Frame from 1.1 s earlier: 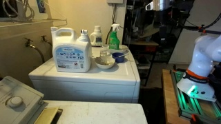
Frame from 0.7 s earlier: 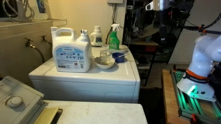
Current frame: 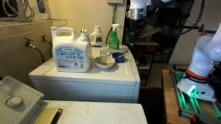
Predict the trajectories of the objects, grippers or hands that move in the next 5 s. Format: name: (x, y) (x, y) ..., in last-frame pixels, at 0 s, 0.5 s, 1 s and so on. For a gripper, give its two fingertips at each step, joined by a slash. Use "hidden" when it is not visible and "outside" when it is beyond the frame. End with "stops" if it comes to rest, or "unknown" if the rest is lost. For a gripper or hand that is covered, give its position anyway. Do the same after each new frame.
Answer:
pen with black cap: (121, 56) (121, 56) (121, 56) (121, 56) (121, 54) (119, 46) (117, 41) (116, 41) (121, 38) (119, 40) (113, 41)
gripper: (137, 43)/(132, 48) (131, 46)/(125, 51) (129, 50)/(127, 55) (128, 55)/(127, 57) (127, 53)/(127, 53) (131, 33)/(131, 34) (122, 36)/(123, 38) (122, 36)/(123, 37) (128, 30)/(130, 31) (125, 31)/(126, 32) (118, 31)/(119, 32)

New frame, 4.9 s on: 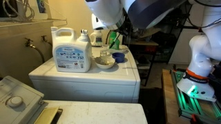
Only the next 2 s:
pen with black cap: (115, 41) (109, 42) (106, 45) (106, 48) (104, 54)
gripper: (120, 31)/(122, 32) (113, 33)/(115, 34) (110, 36)/(112, 37) (109, 38)/(111, 39) (107, 40)/(112, 42)

